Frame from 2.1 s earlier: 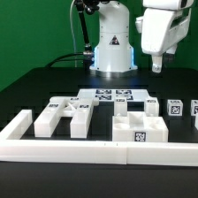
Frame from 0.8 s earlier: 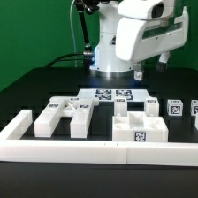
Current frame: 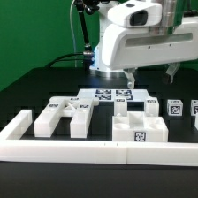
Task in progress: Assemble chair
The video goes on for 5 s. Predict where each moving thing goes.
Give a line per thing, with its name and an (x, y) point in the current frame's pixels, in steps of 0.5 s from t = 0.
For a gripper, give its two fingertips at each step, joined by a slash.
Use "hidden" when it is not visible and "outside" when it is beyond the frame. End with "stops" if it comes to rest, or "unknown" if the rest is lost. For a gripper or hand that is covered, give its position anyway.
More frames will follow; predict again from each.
white chair seat: (140, 128) (140, 128) (140, 128) (140, 128) (139, 129) (139, 129) (141, 130) (145, 130) (156, 131) (169, 133) (174, 136)
gripper: (136, 87)/(164, 83) (138, 91)/(167, 86) (135, 104)/(167, 99) (141, 117)/(172, 112) (145, 128)/(175, 122) (153, 126)/(165, 124) (159, 125)/(160, 125) (159, 125)/(160, 125) (175, 129)/(177, 128) (193, 132)/(195, 132) (196, 135)/outside

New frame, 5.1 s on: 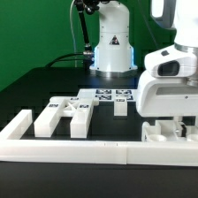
gripper: (193, 135)/outside (165, 133)/outside (159, 109)/(195, 108) (155, 109)/(190, 108) (143, 102)/(174, 102) (134, 101)/(164, 101) (133, 100)/(162, 101) (136, 97)/(164, 96) (137, 99)/(166, 99) (138, 105)/(166, 104) (139, 109)/(162, 108)

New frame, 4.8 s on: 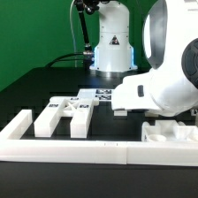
white chair leg: (152, 107) (151, 107) (150, 103) (152, 87) (158, 80) (167, 67) (174, 72) (180, 78) (185, 84) (189, 89) (195, 100)
gripper: (138, 108)/(165, 107) (144, 108)/(157, 108) (143, 107)/(156, 107) (144, 84)/(158, 83) (148, 83)/(163, 82) (160, 63)/(176, 62) (164, 64)/(181, 64) (173, 62)/(191, 61) (178, 70)/(195, 70) (180, 73)/(196, 73) (190, 87)/outside

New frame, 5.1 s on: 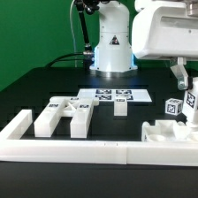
white chair leg: (196, 103) (196, 107) (196, 111) (196, 115) (196, 121) stops
gripper: (190, 88)/outside (194, 88)/outside (191, 94)/outside (192, 100)/outside (192, 106)/outside (194, 106)/outside (185, 104)/outside (188, 89)/outside (189, 96)/outside (194, 103)/outside (193, 108)/outside

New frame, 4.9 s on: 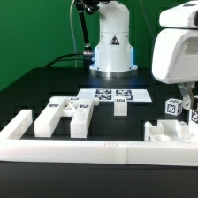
white chair seat: (178, 136) (179, 136) (180, 136) (181, 136) (182, 135) stops
gripper: (193, 108)/outside outside outside outside (196, 105)/outside (195, 105)/outside outside outside outside outside outside

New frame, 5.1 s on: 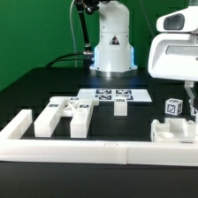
gripper: outside (192, 106)/outside (195, 112)/outside outside outside outside outside outside (191, 109)/outside (192, 112)/outside outside

